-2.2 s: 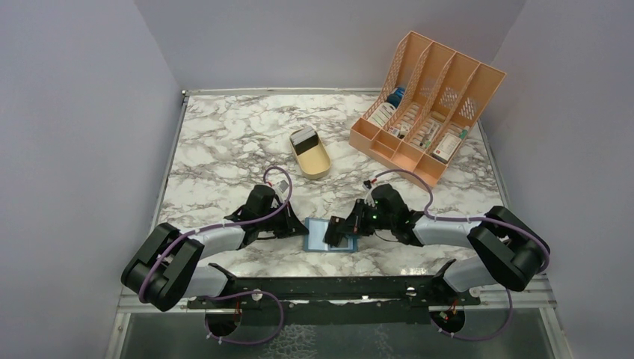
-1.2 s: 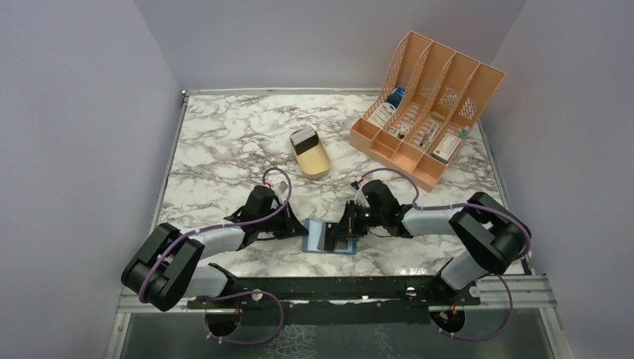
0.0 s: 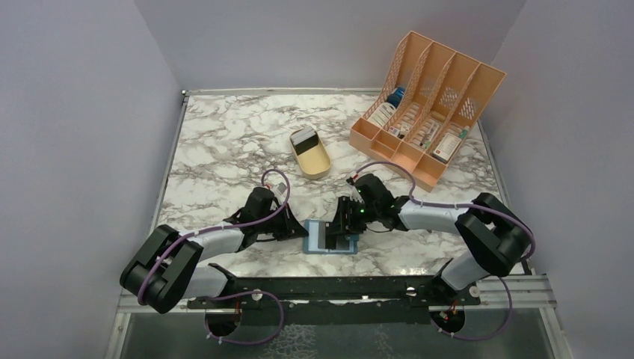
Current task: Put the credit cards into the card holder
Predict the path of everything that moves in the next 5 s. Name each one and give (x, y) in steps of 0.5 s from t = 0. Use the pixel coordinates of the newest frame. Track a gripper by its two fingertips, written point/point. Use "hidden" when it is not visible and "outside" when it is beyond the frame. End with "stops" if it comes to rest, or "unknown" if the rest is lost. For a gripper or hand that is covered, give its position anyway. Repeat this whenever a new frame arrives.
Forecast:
robot's left gripper: (308, 233)/(308, 233) (308, 233)/(308, 233) (308, 233)/(308, 233) (308, 232)/(308, 232) (308, 232)/(308, 232) (308, 230)/(309, 230) (308, 231)/(308, 231) (307, 229)/(313, 227) (318, 235)/(321, 234) stops
robot's right gripper: (328, 232)/(336, 233) (322, 234)/(330, 234) (322, 232)/(330, 233) (322, 230)/(331, 232) (317, 230)/(325, 231) (327, 231)/(336, 232) (340, 233)/(351, 233) (344, 231)/(355, 232) (340, 235)/(351, 235) (342, 238)/(352, 238) (350, 234)/(362, 235)

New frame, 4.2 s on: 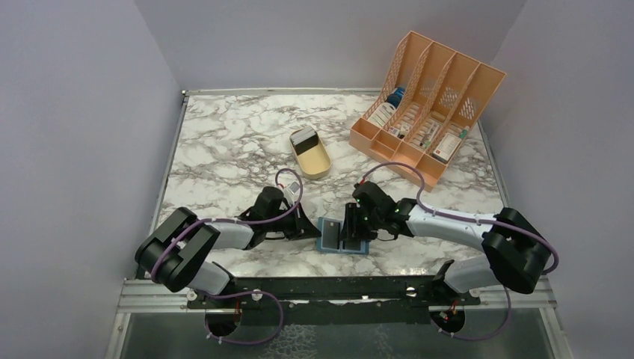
robot's right gripper: (340, 238)/(350, 239) (348, 234)/(359, 234) (349, 234)/(361, 235) (348, 234)/(360, 235) (348, 234)/(359, 234) (345, 234)/(355, 234) (341, 230)/(351, 231) (334, 230)/(343, 230) (329, 230)/(339, 230) (329, 234)/(338, 233) (346, 233)/(355, 232)

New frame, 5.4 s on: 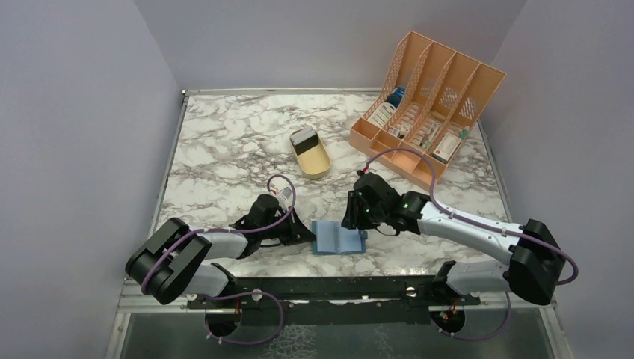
robot's left gripper: (316, 237)/(316, 237) (316, 237)/(316, 237) (306, 215)/(314, 213) (287, 166)/(299, 167) (273, 147)/(284, 147) (284, 127)/(296, 129) (297, 125)/(307, 131) (301, 132)/(309, 139) stops
robot's right gripper: (343, 224)/(352, 224) (332, 228)/(340, 228) (337, 227)/(345, 226) (327, 231)/(341, 230) (321, 234)/(336, 231) (323, 224)/(341, 221) (336, 217)/(353, 215) stops

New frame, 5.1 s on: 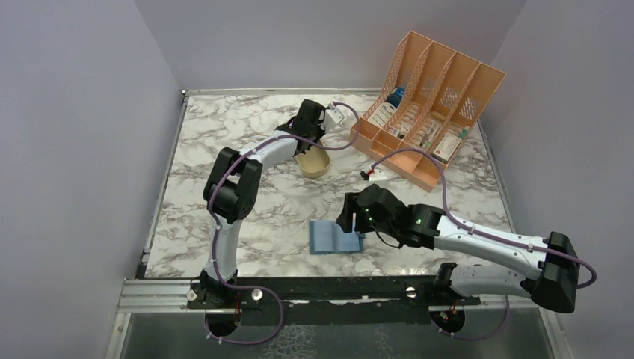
black credit card: (305, 145) (305, 145) (302, 141) (315, 164) (326, 194) (328, 204) (329, 208) (328, 212) (330, 216) (331, 219) (330, 222)
robot's left gripper: (304, 134)/(307, 137) (307, 136)/(307, 136) (312, 125)/(312, 125) (315, 168)/(315, 168) (323, 192)/(323, 192) (324, 195)/(324, 195) (325, 199)/(325, 199) (325, 201)/(325, 201) (326, 206)/(326, 206) stops
robot's right gripper: (338, 219)/(356, 217) (340, 222)/(357, 219) (338, 225)/(355, 223) (331, 216)/(347, 216) (331, 208)/(342, 213) (332, 211)/(334, 211) (333, 217)/(333, 217) (332, 219)/(332, 219) (335, 225)/(336, 225) (335, 227)/(336, 227) (336, 231)/(336, 231)

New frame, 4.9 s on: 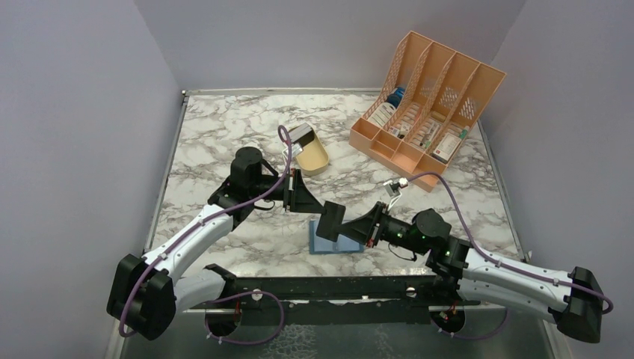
black credit card: (331, 221) (328, 228) (325, 223) (322, 218) (323, 218) (325, 221) (323, 212) (315, 209) (314, 221) (327, 230) (329, 234)
black credit card: hidden hidden hidden hidden hidden (327, 222) (332, 226) (341, 224) (342, 228) (350, 220) (357, 224)
robot's left gripper: (325, 208)/(325, 208) (323, 200)/(325, 201) (318, 197)/(322, 202) (320, 204)/(320, 205) (321, 206)/(321, 206) (321, 208)/(321, 208) (319, 201)/(319, 201) (312, 198)/(312, 198) (310, 211)/(310, 211) (326, 222)/(326, 222) (327, 225)/(327, 225)
robot's right gripper: (336, 229)/(336, 228) (336, 235)/(336, 235) (331, 228)/(331, 228) (324, 223)/(325, 223) (329, 225)/(330, 224) (331, 228)/(331, 228) (338, 233)/(338, 232) (345, 225)/(345, 225) (344, 232)/(345, 232) (355, 222)/(356, 222) (361, 227)/(362, 227)

